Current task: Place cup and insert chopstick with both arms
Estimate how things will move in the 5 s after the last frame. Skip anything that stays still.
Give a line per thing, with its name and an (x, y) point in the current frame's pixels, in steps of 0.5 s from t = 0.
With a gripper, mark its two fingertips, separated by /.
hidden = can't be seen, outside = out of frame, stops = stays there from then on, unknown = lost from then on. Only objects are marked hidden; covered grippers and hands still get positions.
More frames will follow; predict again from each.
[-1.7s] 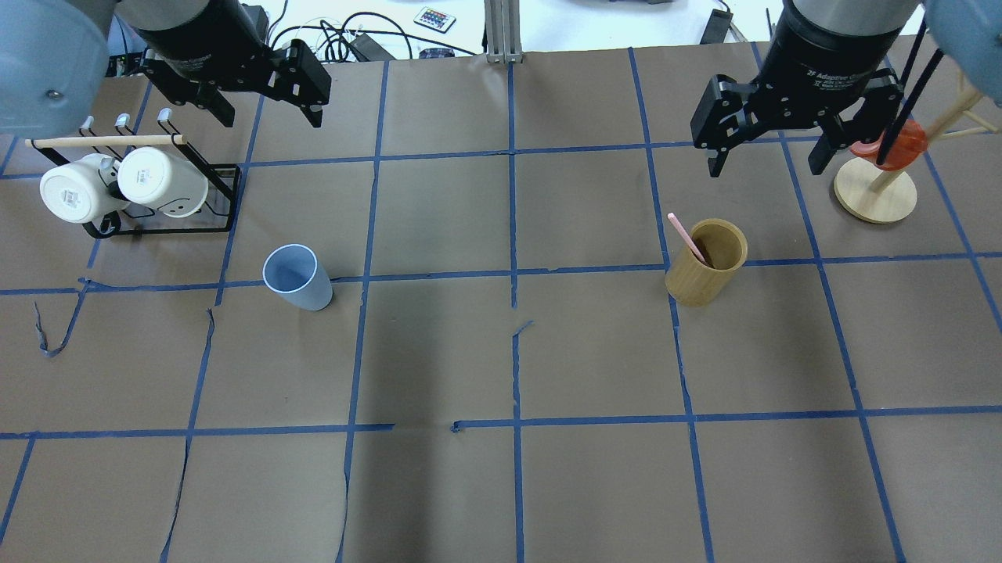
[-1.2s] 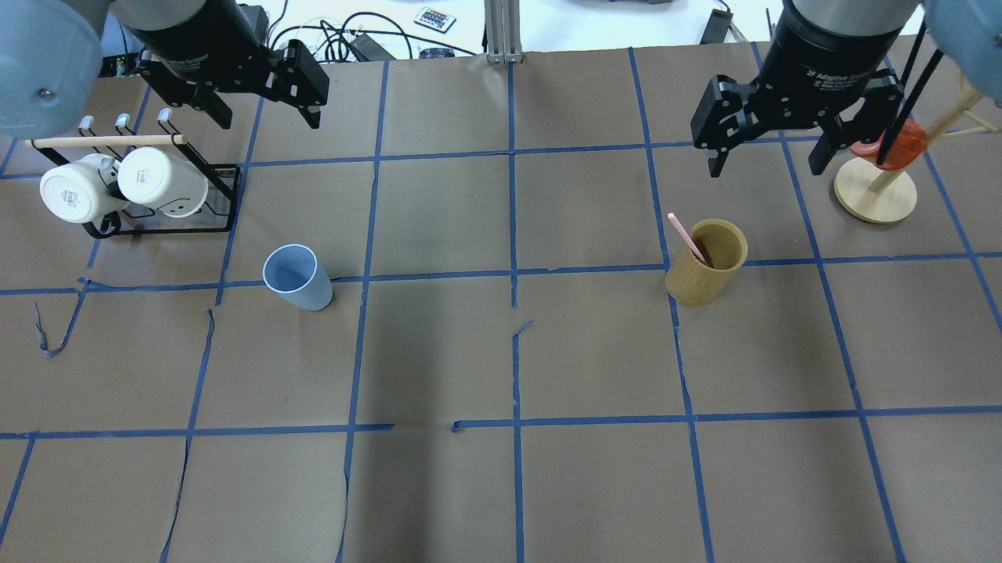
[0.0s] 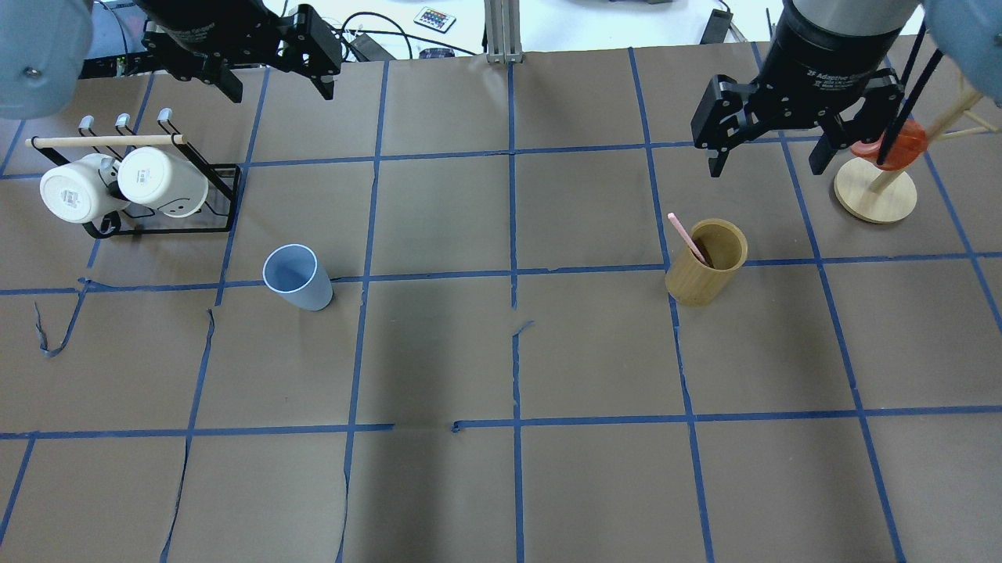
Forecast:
robot's left gripper: (244, 95)/(327, 91) (245, 105)/(328, 102) (245, 124)/(327, 120) (227, 125)/(312, 122) (236, 136)/(318, 133) (225, 157)/(304, 155) (185, 212)/(252, 210) (214, 248)/(274, 246) (233, 266)/(287, 262) (251, 278)/(291, 270) (274, 280)/(277, 279)
robot's right gripper: (718, 170)/(809, 168) (717, 169)/(809, 167) (722, 166)/(814, 166) (736, 162)/(831, 169) (750, 153)/(844, 165) (755, 142)/(849, 160) (738, 123)/(823, 157) (703, 125)/(769, 170) (687, 159)/(739, 210) (668, 200)/(712, 250) (656, 220)/(695, 268)

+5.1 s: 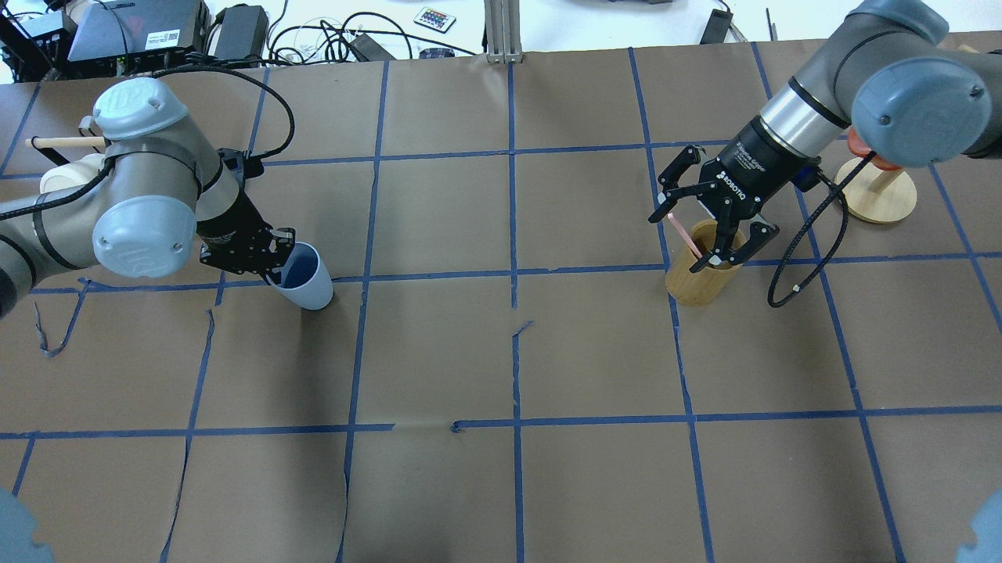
light blue cup: (301, 275) (352, 245) (430, 215) (479, 192) (502, 198) stops
pink chopstick: (690, 242) (690, 242) (690, 244) (689, 221) (705, 202) (718, 156) (653, 106) (603, 81) (564, 107) (523, 143) (514, 168)
tan bamboo holder: (706, 261) (706, 261) (706, 261) (694, 240) (701, 236) stops
robot's left gripper: (275, 279)/(278, 278) (323, 248)/(326, 248) (405, 222)/(408, 221) (453, 197)/(456, 196) (480, 205)/(483, 204) (478, 208)/(494, 202) (410, 186)/(467, 169) (274, 152)/(343, 149) (227, 156)/(304, 154) (221, 168)/(298, 165) (222, 171)/(298, 168)
robot's right gripper: (656, 221)/(694, 268) (661, 219)/(691, 258) (662, 229)/(673, 245) (665, 218)/(668, 223) (687, 192)/(691, 197) (688, 132)/(691, 139) (628, 81)/(631, 88) (561, 45)/(563, 52) (507, 75)/(509, 82) (504, 119)/(505, 125) (499, 125)/(500, 131)

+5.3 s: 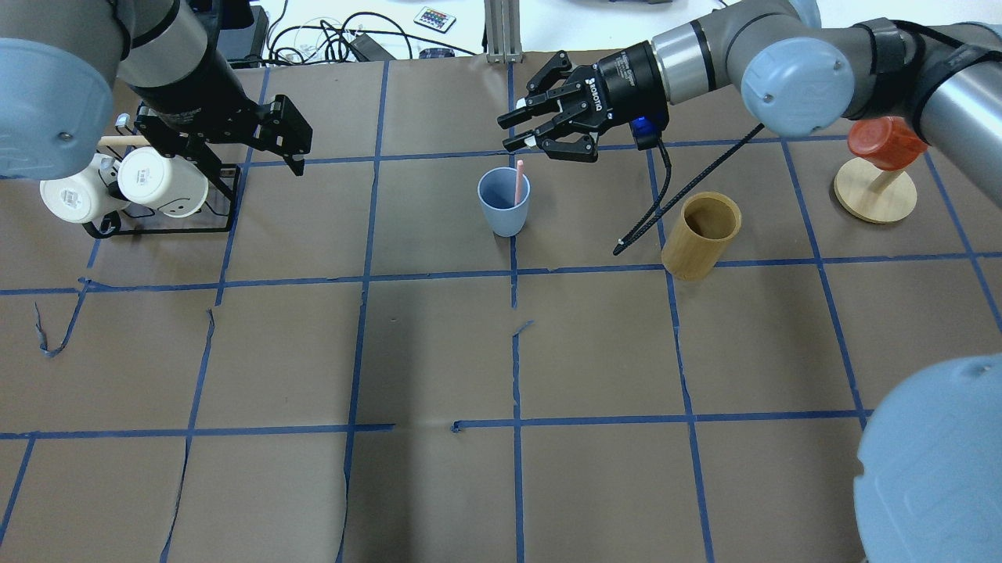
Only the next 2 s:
robot's right gripper: (502, 129)/(504, 140) (512, 91)/(525, 150) (552, 65)/(569, 132) (598, 91)/(637, 154) (667, 164)/(742, 187)

